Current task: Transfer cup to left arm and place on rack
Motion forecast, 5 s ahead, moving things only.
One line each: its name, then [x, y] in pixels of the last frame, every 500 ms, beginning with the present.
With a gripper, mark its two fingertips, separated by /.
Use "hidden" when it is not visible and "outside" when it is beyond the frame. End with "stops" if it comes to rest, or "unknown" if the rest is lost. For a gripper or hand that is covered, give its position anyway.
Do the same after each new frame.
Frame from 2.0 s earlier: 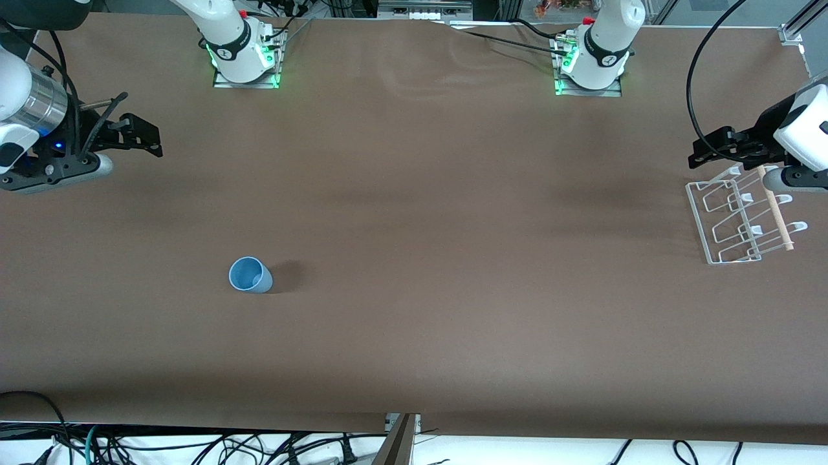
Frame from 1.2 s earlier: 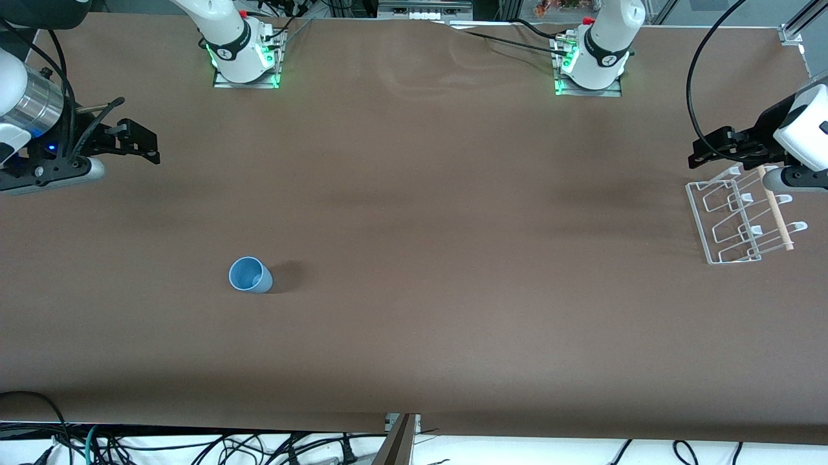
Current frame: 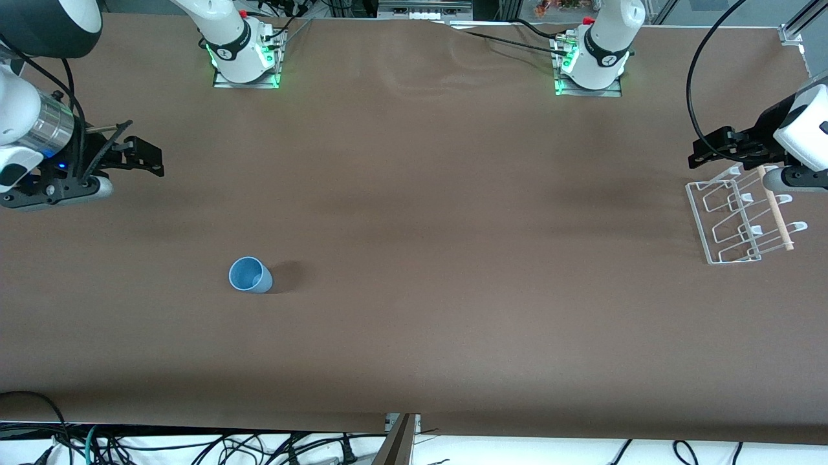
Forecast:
blue plastic cup: [251, 275] [251, 275] [251, 275] [251, 275] [252, 275] [274, 267] [355, 234] [456, 195] [519, 175] stops
robot's left gripper: [691, 163]/[741, 164] [691, 163]/[741, 164] [691, 163]/[740, 164] [691, 163]/[740, 164] [691, 163]/[740, 164] [689, 163]/[739, 164] [677, 171]/[727, 174] [637, 167]/[685, 184] [621, 147]/[649, 189] [585, 143]/[600, 193] [539, 166]/[549, 212]
robot's right gripper: [107, 179]/[158, 171] [144, 226]/[189, 219] [191, 273]/[229, 265] [208, 281]/[244, 273] [224, 279]/[241, 276] [250, 272]/[252, 272] [338, 231]/[339, 231] [449, 182]/[450, 184] [508, 161]/[509, 163] stops

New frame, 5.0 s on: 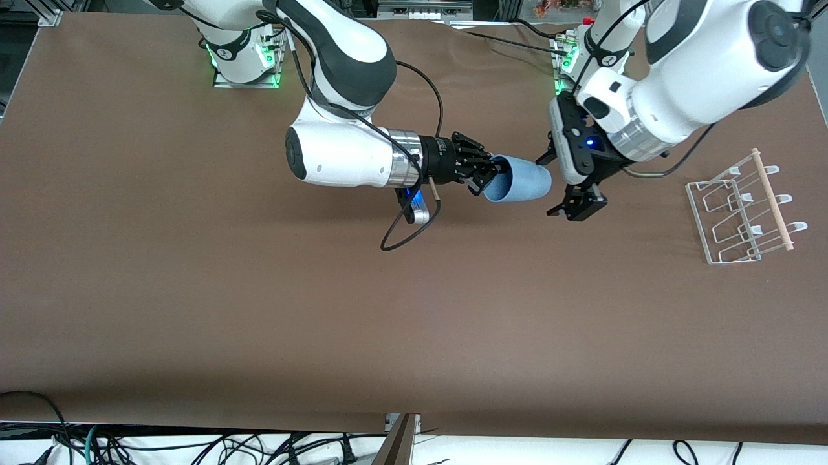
blue plastic cup: [516, 180] [515, 181] [515, 182] [512, 185] [512, 185] [544, 191] [617, 201] [736, 206] [799, 224] [805, 239] [801, 240]
robot's left gripper: [541, 165]/[552, 212] [534, 166]/[545, 211] [520, 169]/[530, 212] [510, 177]/[520, 211] [511, 179]/[519, 210] [523, 177]/[531, 209] [620, 187]/[631, 218] [770, 176]/[787, 207] outside outside [826, 226]/outside
robot's right gripper: [506, 165]/[507, 167] [505, 167]/[506, 169] [506, 166]/[507, 168] [505, 169]/[506, 171] [504, 167]/[507, 172] [455, 178]/[468, 216] [346, 172]/[367, 206] [252, 175]/[291, 184] [164, 166]/[214, 159] [128, 170]/[181, 161] [96, 163]/[149, 157]

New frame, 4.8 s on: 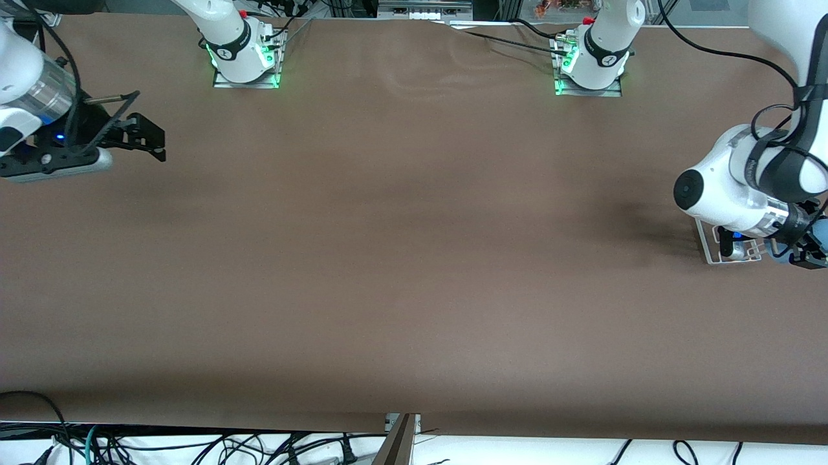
blue plastic cup: [803, 240] [797, 238] [789, 237] [788, 235] [788, 234] [788, 234] [791, 234] stops
robot's left gripper: outside [819, 225]/[823, 254] [807, 223]/[810, 251] [806, 223]/[809, 251] [808, 222]/[811, 249] [807, 222]/[810, 249] [812, 222]/[813, 250] [815, 224]/[815, 252] [814, 225]/[811, 254] [817, 227]/[812, 256] [825, 227]/[818, 257]
robot's right gripper: [106, 164]/[159, 157] [86, 162]/[139, 157] [84, 156]/[137, 151] [65, 156]/[118, 153] [57, 160]/[110, 159] [50, 163]/[102, 162] [53, 162]/[106, 161] [52, 162]/[104, 161] stops

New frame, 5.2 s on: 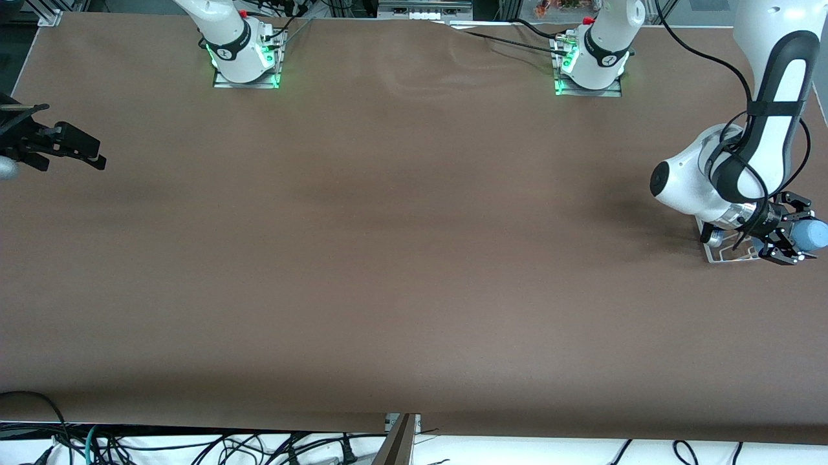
blue plastic cup: [796, 239] [786, 241] [785, 242] [785, 243] [790, 238] [784, 232] [771, 229] [743, 237] stops
robot's left gripper: [823, 228]/[815, 257] [812, 231]/[804, 260] [811, 234]/[802, 263] [811, 234]/[803, 262] [814, 229]/[808, 258] [813, 221]/[807, 250] [796, 218]/[791, 245] [791, 219]/[788, 251] [780, 217]/[786, 252] [755, 196]/[791, 226] [704, 188]/[751, 216]
robot's right gripper: [47, 165]/[100, 164] [48, 165]/[100, 164] [48, 165]/[100, 164] [48, 165]/[100, 164] [48, 165]/[101, 164] [49, 166]/[102, 164] [56, 167]/[109, 164] [60, 173]/[113, 169] [57, 181]/[111, 177] [58, 181]/[111, 177] [69, 185]/[122, 180]

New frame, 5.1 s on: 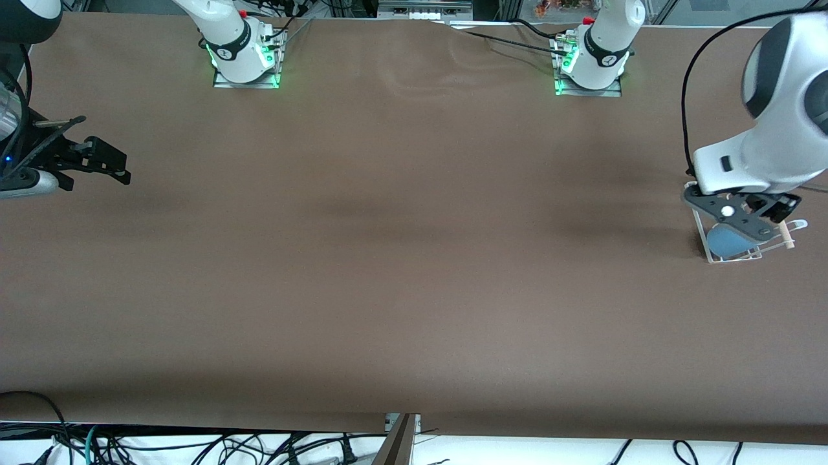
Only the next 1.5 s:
robot's left gripper: [700, 186]/[749, 212] [701, 186]/[758, 196] [701, 186]/[750, 181] [710, 163]/[760, 158]

